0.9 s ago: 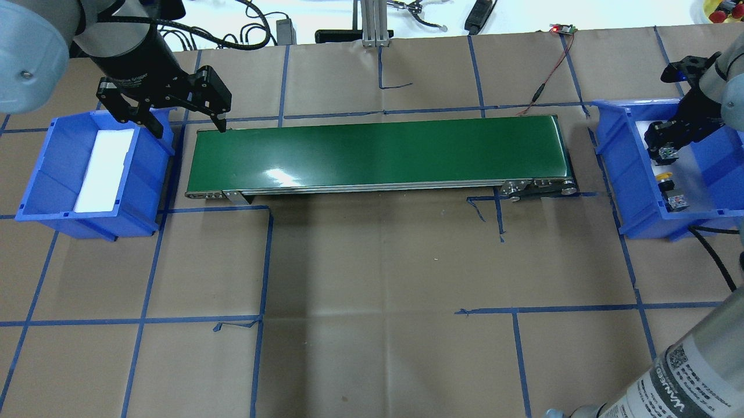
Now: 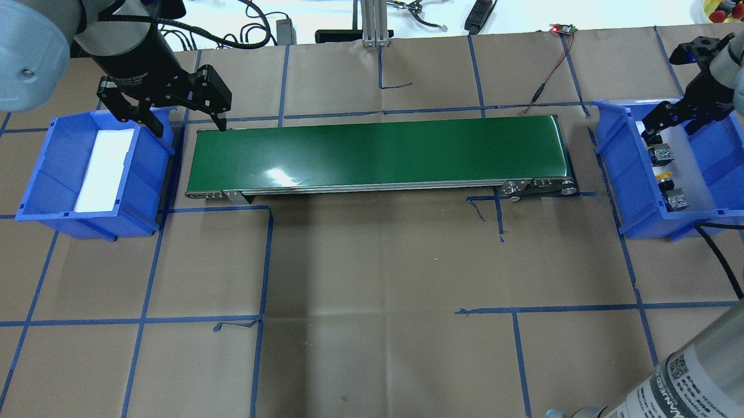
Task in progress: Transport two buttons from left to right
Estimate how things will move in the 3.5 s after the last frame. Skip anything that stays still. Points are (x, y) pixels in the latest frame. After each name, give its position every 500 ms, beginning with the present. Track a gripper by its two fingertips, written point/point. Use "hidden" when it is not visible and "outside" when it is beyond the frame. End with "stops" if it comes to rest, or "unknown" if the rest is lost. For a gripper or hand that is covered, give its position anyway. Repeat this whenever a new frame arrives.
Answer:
robot's right gripper: (647, 136)/(688, 130) (661, 95)/(708, 88) (597, 76)/(648, 78) (533, 103)/(594, 111) (512, 118)/(577, 121) stops

